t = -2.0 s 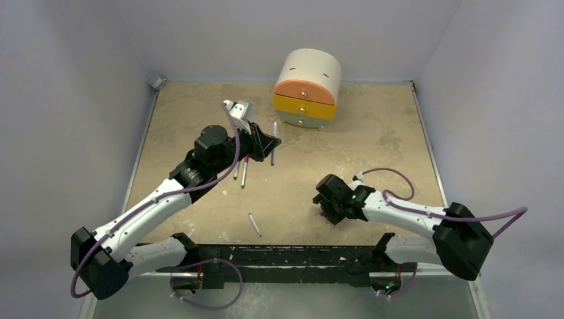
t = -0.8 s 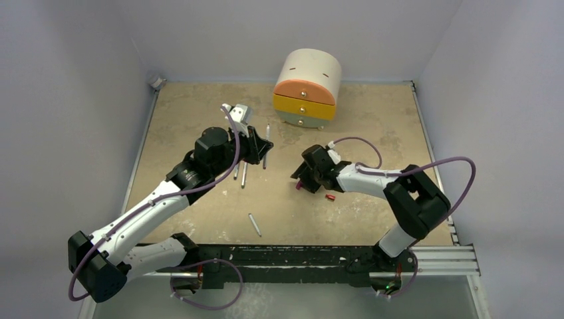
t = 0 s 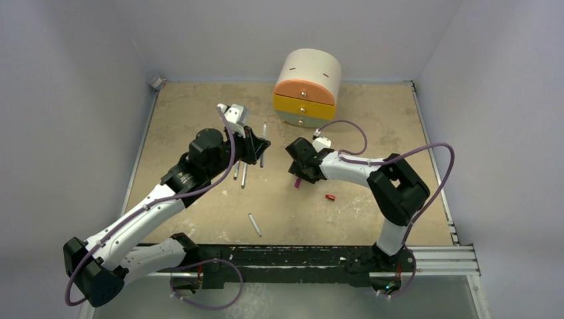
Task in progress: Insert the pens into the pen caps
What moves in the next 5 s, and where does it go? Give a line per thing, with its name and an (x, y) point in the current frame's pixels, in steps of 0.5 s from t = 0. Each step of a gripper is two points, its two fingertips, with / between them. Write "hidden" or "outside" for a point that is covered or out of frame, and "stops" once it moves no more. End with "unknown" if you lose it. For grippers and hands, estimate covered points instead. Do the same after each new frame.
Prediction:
white pen with purple tip: (264, 145) (260, 146) (258, 147) (258, 148) (258, 148) (258, 149) (258, 149) (258, 150) (261, 151) (275, 161) (280, 165)
purple pen cap: (298, 182) (295, 184) (290, 188) hidden hidden hidden hidden (292, 193) (290, 173) (295, 138) (289, 134)
robot's left gripper: (267, 140)/(269, 141) (264, 141)/(266, 143) (262, 142)/(265, 143) (262, 144)/(264, 145) (262, 143)/(265, 144) (262, 144)/(265, 145) (262, 145)/(264, 146) (262, 145)/(265, 146) (264, 145)/(266, 146) (280, 154)/(281, 155) (286, 161)/(287, 163)
robot's right gripper: (294, 172)/(306, 177) (285, 175)/(296, 180) (276, 180)/(287, 184) (277, 187)/(287, 191) (280, 189)/(293, 193) (287, 188)/(303, 192) (289, 185)/(300, 187) (294, 187)/(295, 187) (291, 161)/(291, 161) (302, 125)/(302, 125) (289, 122)/(289, 122)

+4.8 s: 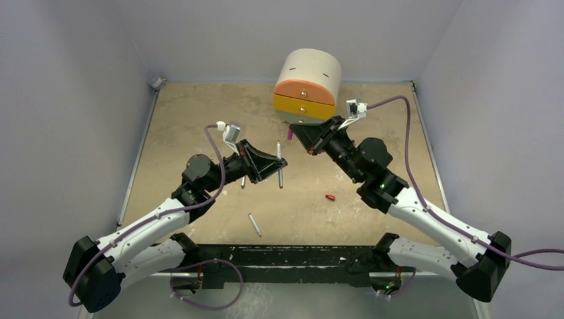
white pen with purple tip: (280, 165) (280, 165) (280, 165) (280, 163) (280, 161) (280, 151) (278, 149) (277, 152) (277, 154) stops
robot's left gripper: (286, 160)/(286, 161) (286, 161)/(287, 162) (286, 161)/(287, 162) (286, 160)/(287, 161) (286, 158)/(287, 159) (288, 147)/(290, 149) (284, 145)/(286, 146) (283, 147)/(285, 148) stops
robot's right gripper: (293, 124)/(293, 124) (287, 121)/(287, 121) (283, 124)/(283, 124) (283, 124)/(283, 124) (283, 124)/(283, 124) (285, 126)/(285, 126) (287, 132)/(296, 128) (278, 118)/(289, 114) (280, 122)/(281, 122) (282, 128)/(283, 127) (280, 130)/(281, 130)

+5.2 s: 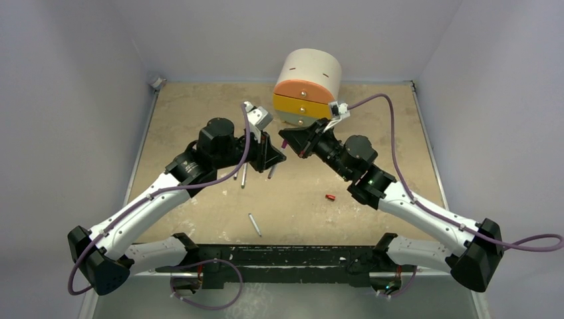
white pen with purple tip: (278, 159) (275, 164) (272, 166) (268, 162) (260, 162) (254, 164) (252, 166) (256, 167) stops
purple pen cap: (285, 143) (280, 149) (279, 151) (274, 145) hidden hidden hidden hidden (260, 154) stops
robot's left gripper: (283, 152)/(285, 154) (280, 158)/(281, 160) (280, 162)/(282, 164) (276, 160)/(277, 162) (261, 151)/(264, 152) (256, 160)/(259, 161) (250, 162)/(252, 162) (250, 160)/(257, 161) (230, 122)/(239, 121) (204, 142)/(213, 139) (208, 142)/(217, 140)
robot's right gripper: (279, 134)/(280, 134) (272, 142)/(272, 141) (275, 145)/(276, 145) (277, 161)/(284, 156) (305, 163)/(314, 161) (303, 168)/(312, 167) (303, 170)/(313, 168) (294, 179)/(305, 176) (270, 204)/(281, 198) (237, 228)/(247, 220) (251, 228)/(251, 228)

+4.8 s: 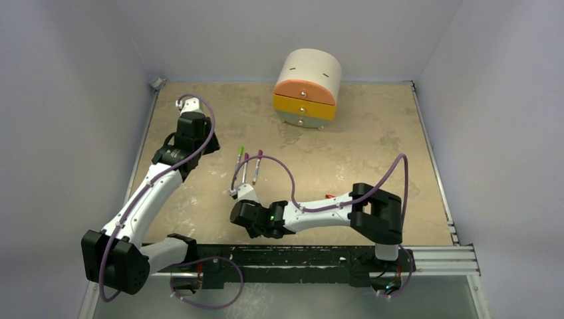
white pen with red tip: hidden hidden hidden hidden (281, 199) hidden hidden (278, 161) (279, 161) (276, 159) (278, 142)
robot's left gripper: (207, 142)/(216, 140) (209, 142)/(218, 140) (212, 142)/(220, 140) (219, 144)/(228, 143) (238, 146)/(246, 147) (245, 150)/(253, 153) (244, 150)/(252, 152) (268, 141)/(273, 141) (280, 149)/(281, 149) (283, 148)/(284, 148) (279, 124)/(279, 124)
robot's right gripper: (251, 226)/(251, 226) (254, 235)/(254, 235) (263, 224)/(263, 224) (268, 209)/(268, 209) (271, 186)/(278, 183) (288, 191)/(299, 187) (291, 186)/(291, 186) (278, 161)/(278, 161) (274, 162)/(274, 162) (277, 162)/(280, 160) (288, 157)/(299, 150)

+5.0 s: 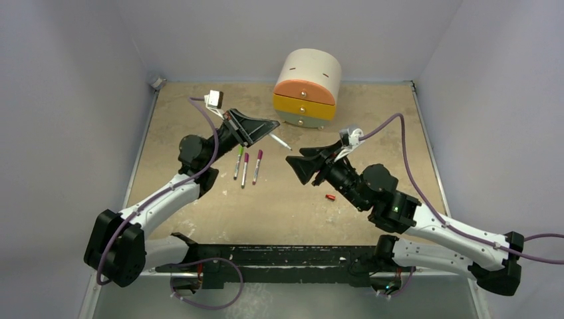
white pen with red tip: (279, 140) (273, 138) (272, 141) (272, 143) (282, 153) (289, 172) (286, 179) (276, 183) (275, 172) (277, 155) (271, 137)
robot's left gripper: (278, 121)/(278, 121) (272, 118)/(271, 118) (273, 122)/(272, 123) (272, 123)/(272, 124) (279, 118)/(282, 124) (275, 151)/(275, 162) (270, 173)/(267, 185) (274, 174)/(272, 184) (272, 183)/(272, 185) (282, 170)/(282, 172) (277, 141)/(278, 142)
robot's right gripper: (288, 155)/(299, 148) (281, 152)/(291, 144) (277, 147)/(280, 145) (277, 148)/(277, 147) (289, 157)/(290, 156) (297, 173)/(298, 173) (292, 180)/(292, 180) (278, 181)/(278, 180) (276, 175)/(276, 174) (303, 153)/(315, 149) (323, 167)/(332, 167)

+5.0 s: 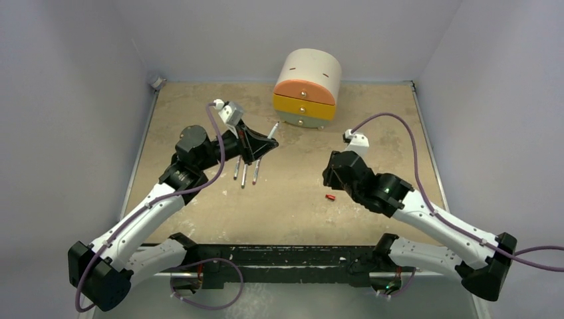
red pen cap: (330, 197) hidden hidden (327, 196) (325, 195) (323, 195) (323, 195) (323, 195) (323, 194) (318, 177) (314, 165)
robot's right gripper: (324, 172)/(333, 172) (323, 199)/(335, 204) (324, 192)/(335, 200) (323, 189)/(335, 197) (317, 184)/(328, 191) (316, 174)/(328, 180) (327, 183)/(343, 195) (326, 188)/(336, 197) (323, 191)/(330, 197) (323, 192)/(323, 192) (314, 149)/(314, 149)

